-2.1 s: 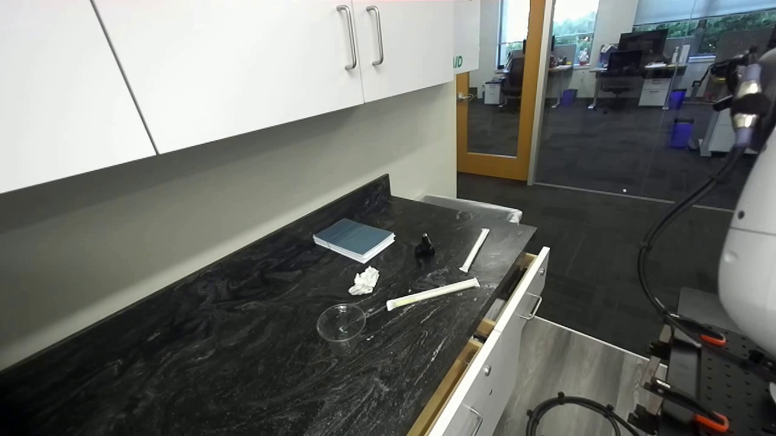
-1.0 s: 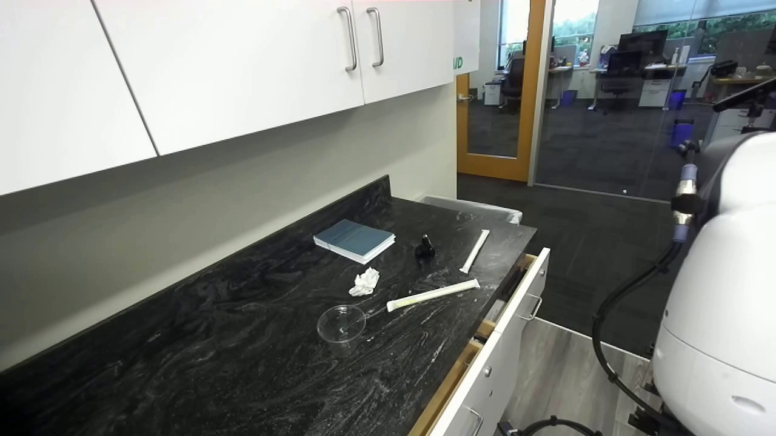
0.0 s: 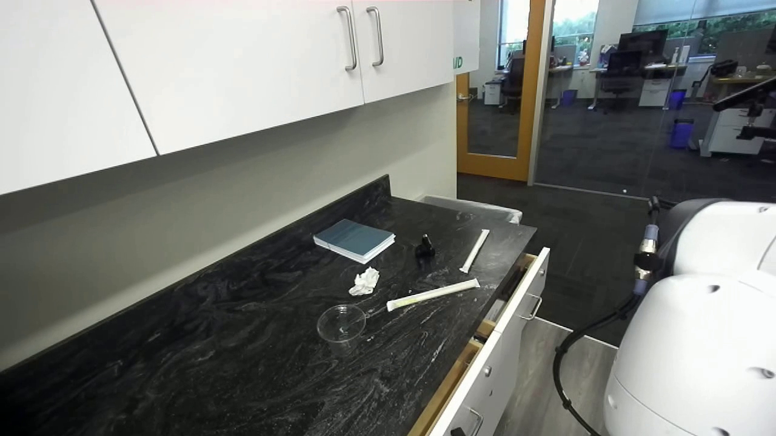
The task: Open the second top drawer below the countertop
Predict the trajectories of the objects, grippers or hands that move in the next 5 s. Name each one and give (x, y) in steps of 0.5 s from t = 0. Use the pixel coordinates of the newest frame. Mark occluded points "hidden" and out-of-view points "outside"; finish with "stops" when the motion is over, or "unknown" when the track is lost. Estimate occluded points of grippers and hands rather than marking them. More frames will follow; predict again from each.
white-fronted wooden drawer: (458, 395) (458, 395) (458, 395) (470, 398) (486, 402) (501, 407) (508, 409) (521, 413) (529, 415) stops
small round green dish: hidden hidden hidden hidden (443, 414) (466, 427) (476, 431) (496, 434) (506, 435) stops

